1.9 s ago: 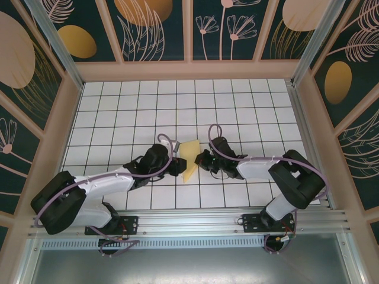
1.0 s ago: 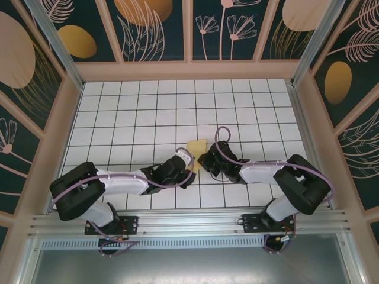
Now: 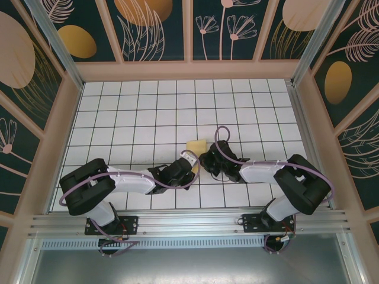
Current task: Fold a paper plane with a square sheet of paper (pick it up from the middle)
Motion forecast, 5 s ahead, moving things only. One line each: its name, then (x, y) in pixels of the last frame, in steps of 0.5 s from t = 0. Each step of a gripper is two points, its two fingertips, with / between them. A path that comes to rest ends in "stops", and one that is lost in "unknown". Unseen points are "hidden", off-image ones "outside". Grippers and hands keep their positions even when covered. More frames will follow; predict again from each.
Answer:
robot's left gripper: (191, 173)/(192, 174) (191, 174)/(191, 174) (185, 169)/(191, 173) (184, 168)/(191, 172) (185, 169)/(191, 172) (185, 169)/(189, 170) (187, 169)/(187, 170) (188, 171)/(188, 172) (186, 170)/(186, 170) stops
robot's right gripper: (199, 160)/(201, 161) (196, 152)/(198, 153) (198, 157)/(198, 157) (196, 156)/(197, 156) (196, 155)/(196, 155) (196, 154)/(196, 155) (196, 155)/(196, 155) (195, 155)/(197, 156) (195, 152)/(201, 155) (199, 150)/(205, 153) (197, 160)/(199, 160)

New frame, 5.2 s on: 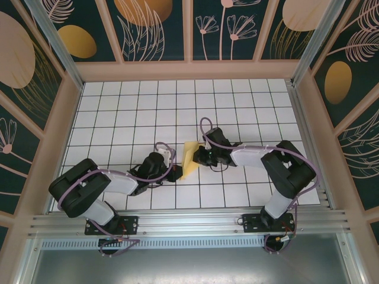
robot's left gripper: (183, 170)/(183, 170) (182, 170)/(182, 170) (183, 170)/(183, 170) (183, 167)/(188, 168) (181, 167)/(188, 169) (183, 164)/(191, 167) (181, 167)/(188, 170) stops

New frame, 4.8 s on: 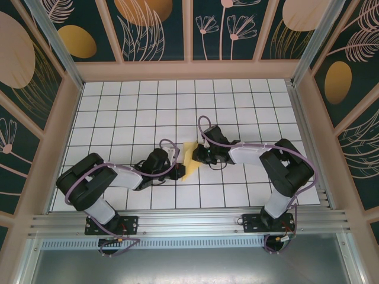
robot's right gripper: (193, 158)/(195, 158) (196, 158)/(197, 158) (191, 154)/(191, 154) (190, 156)/(190, 156) (191, 156)/(192, 156) (191, 155)/(191, 155) (192, 154)/(193, 154) (189, 152)/(190, 152) (190, 154)/(190, 154) (190, 154)/(191, 154) (189, 147)/(190, 147)

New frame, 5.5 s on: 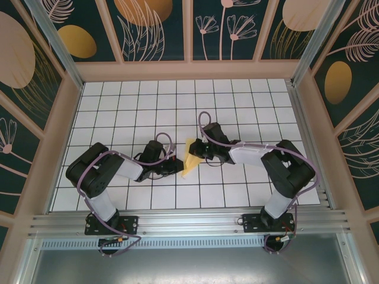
robot's left gripper: (185, 168)/(185, 168) (185, 168)/(185, 168) (185, 167)/(185, 167) (184, 167)/(188, 165) (184, 167)/(187, 166) (185, 166)/(185, 166) (185, 166)/(185, 166) (184, 165)/(187, 164) (183, 163)/(186, 162) stops

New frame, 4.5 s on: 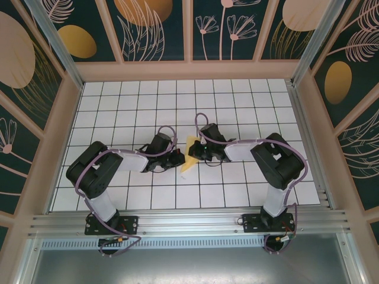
robot's right gripper: (189, 153)/(190, 153) (190, 150)/(190, 150) (193, 151)/(193, 151) (195, 149)/(196, 149) (199, 143)/(200, 143) (200, 141)/(201, 142) (202, 138)/(203, 139) (209, 132)/(209, 133) (195, 142)/(196, 143) (196, 148)/(196, 149) (196, 149)/(196, 149)

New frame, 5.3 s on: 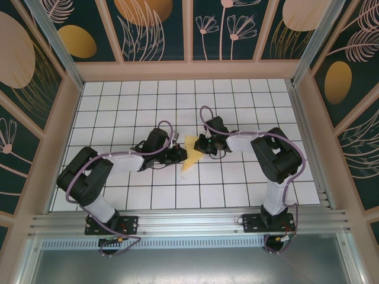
robot's left gripper: (187, 157)/(188, 156) (186, 162)/(187, 162) (186, 163)/(188, 163) (187, 166)/(189, 165) (187, 169)/(189, 168) stops

